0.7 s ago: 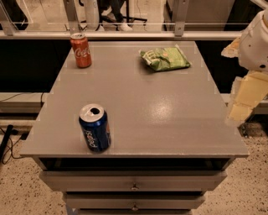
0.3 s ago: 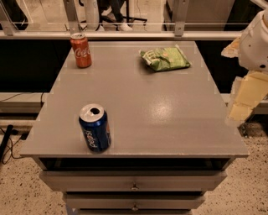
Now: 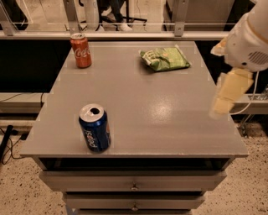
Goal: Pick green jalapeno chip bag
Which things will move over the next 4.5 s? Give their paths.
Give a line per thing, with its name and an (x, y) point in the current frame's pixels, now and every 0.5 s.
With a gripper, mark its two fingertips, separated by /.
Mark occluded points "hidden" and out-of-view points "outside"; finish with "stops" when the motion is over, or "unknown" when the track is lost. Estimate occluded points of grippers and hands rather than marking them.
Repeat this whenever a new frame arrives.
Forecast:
green jalapeno chip bag: (165, 59) (165, 59) (165, 59) (165, 59) (165, 59) (165, 59) (165, 59) (164, 58) (162, 56) (153, 48)
robot gripper with yellow fingers: (215, 116)/(212, 52) (187, 100)/(195, 46) (177, 93)/(189, 43) (169, 85)/(186, 41) (154, 67)/(175, 38) (147, 60)/(170, 41) (149, 59)/(166, 47) (153, 58)/(162, 50) (155, 53)/(159, 49) (149, 44)/(153, 40)

